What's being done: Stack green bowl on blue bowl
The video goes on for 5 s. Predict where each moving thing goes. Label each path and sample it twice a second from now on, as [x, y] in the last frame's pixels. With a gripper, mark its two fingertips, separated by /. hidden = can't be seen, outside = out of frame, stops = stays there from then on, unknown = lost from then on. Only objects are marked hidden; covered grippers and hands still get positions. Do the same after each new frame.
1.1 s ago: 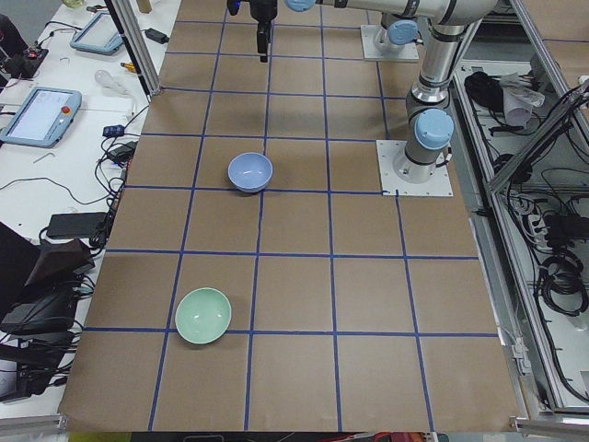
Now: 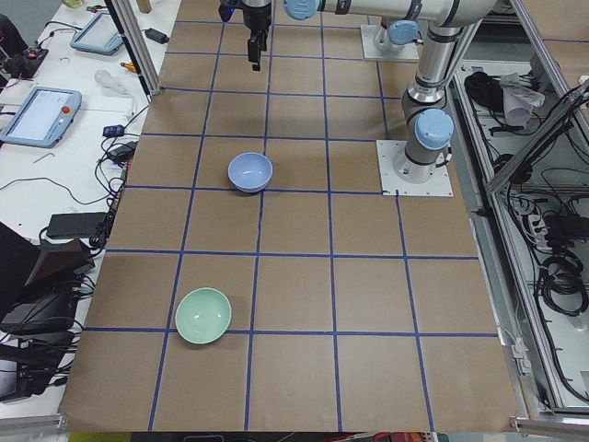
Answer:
green bowl: [203, 316] [203, 316] [203, 316] [203, 316] [203, 316] [203, 313] [203, 311] [214, 272] [228, 221] [242, 170] [245, 157]
robot gripper: [256, 70]/[262, 57] [242, 127]/[260, 107] [230, 188]/[256, 170] [218, 251]/[250, 242] [207, 314]/[244, 313] [214, 315]/[239, 314] [223, 311]/[233, 310] [235, 270]/[241, 270] [248, 217]/[254, 218] [260, 164]/[266, 166] [265, 152]/[269, 154]

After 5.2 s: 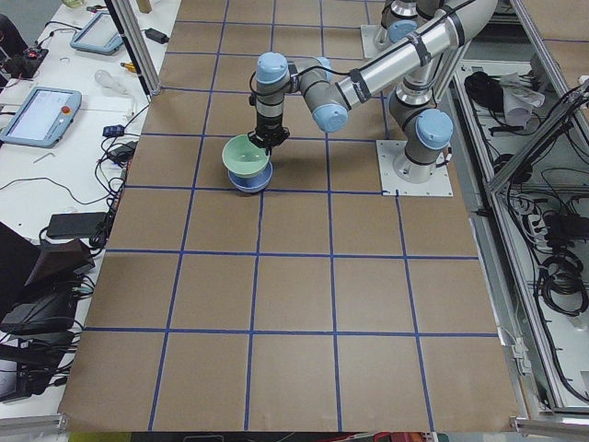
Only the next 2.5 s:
green bowl: [246, 157] [248, 163] [250, 168] stops
robot gripper: [265, 152]/[270, 154] [257, 147]/[275, 146] [251, 139]/[280, 134] [261, 105]/[279, 95] [269, 77]/[278, 63] [272, 68]/[275, 56]

